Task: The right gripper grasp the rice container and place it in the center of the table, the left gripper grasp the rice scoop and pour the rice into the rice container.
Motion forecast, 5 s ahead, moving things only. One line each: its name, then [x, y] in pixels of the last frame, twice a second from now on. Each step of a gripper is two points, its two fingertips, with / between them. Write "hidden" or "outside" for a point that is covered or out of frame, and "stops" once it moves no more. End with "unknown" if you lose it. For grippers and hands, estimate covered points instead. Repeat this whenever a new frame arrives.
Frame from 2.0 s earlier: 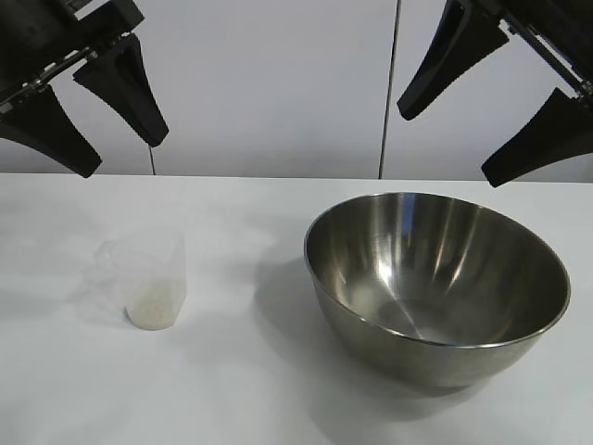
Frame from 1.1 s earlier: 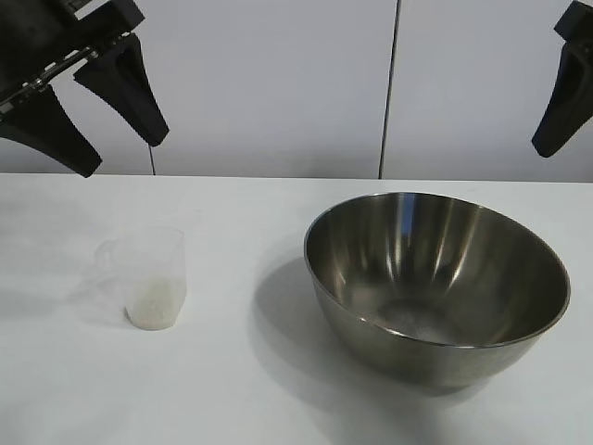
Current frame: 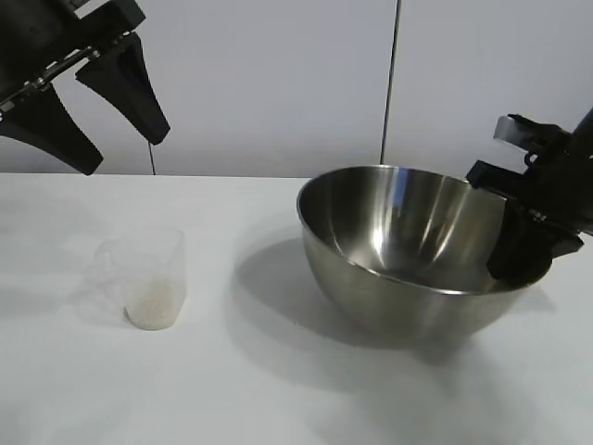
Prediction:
stainless steel bowl: [422, 252] [322, 232] [309, 267] stops
robot's right gripper: [500, 282]/[501, 283] [410, 259]/[411, 259] [400, 287]/[401, 287] [369, 230]/[415, 238] [500, 98]/[547, 86] outside stops

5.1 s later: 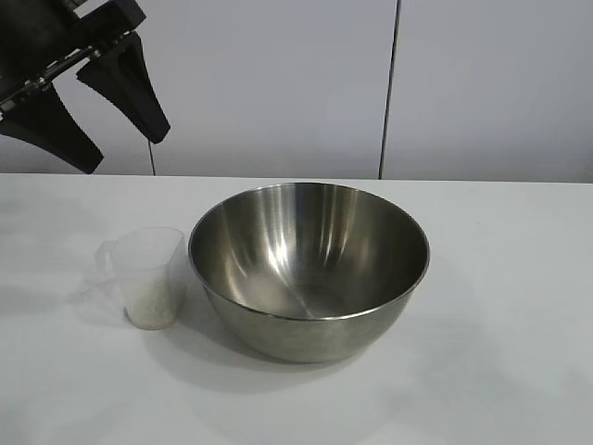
robot's left gripper: [116, 163]/[160, 142] [121, 152]/[164, 132] outside outside [15, 220]/[50, 239] [34, 246]/[64, 255] [37, 320]/[66, 334] [48, 308]/[77, 321] [75, 294]/[103, 305] [89, 276]/[116, 285] [97, 255]/[111, 259]

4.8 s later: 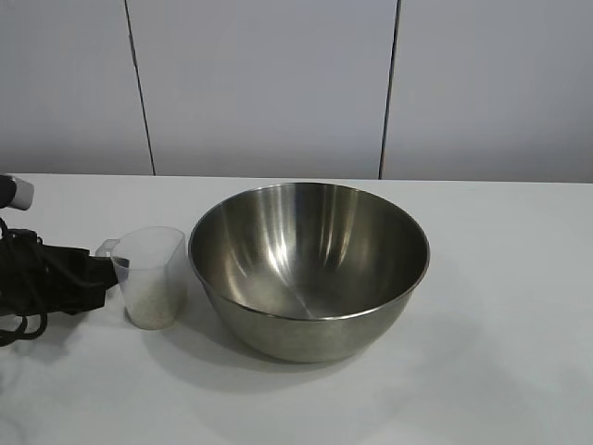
clear plastic rice scoop: [147, 276] [148, 270] [149, 275] [152, 278] [155, 280] [156, 280] [158, 279] [149, 281] [137, 217] [177, 151] [231, 152]
white rice: [154, 305] [154, 300] [155, 305] [159, 307] [162, 310] [164, 311] [164, 309] [154, 311] [143, 245] [178, 178] [223, 163]
robot's left gripper: [90, 271]/[117, 278] [111, 256]/[111, 256] [102, 279]/[102, 279] [93, 299]/[95, 300] [81, 298]/[99, 304] [86, 300]/[106, 304] [101, 278]/[121, 283] [112, 273]/[114, 273] [105, 227]/[106, 227] [153, 79]/[153, 80] [253, 114]/[253, 115]

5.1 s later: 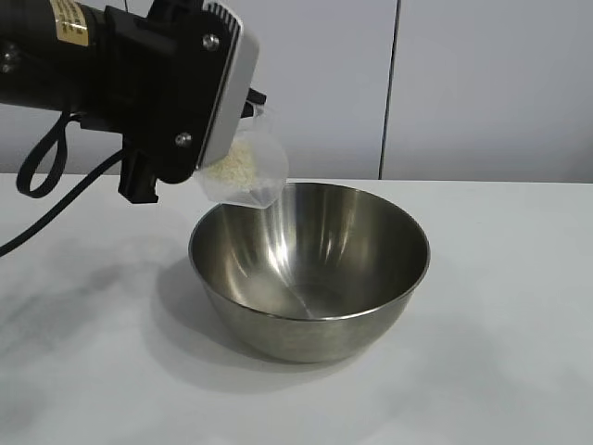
clear plastic rice scoop: [241, 158] [242, 134] [243, 124] [212, 90] [146, 82] [107, 173] [86, 263] [89, 267] [94, 272] stops
white rice: [231, 163] [259, 232] [299, 284] [307, 291] stops
robot's left gripper: [263, 111]/[262, 112] [277, 95]/[276, 96] [282, 72]/[282, 72] [249, 41]/[249, 42] [105, 58]/[105, 58] [13, 163]/[14, 163] [44, 248]/[45, 248] [44, 245]/[46, 246] [35, 242]/[55, 249] outside/[16, 250] outside

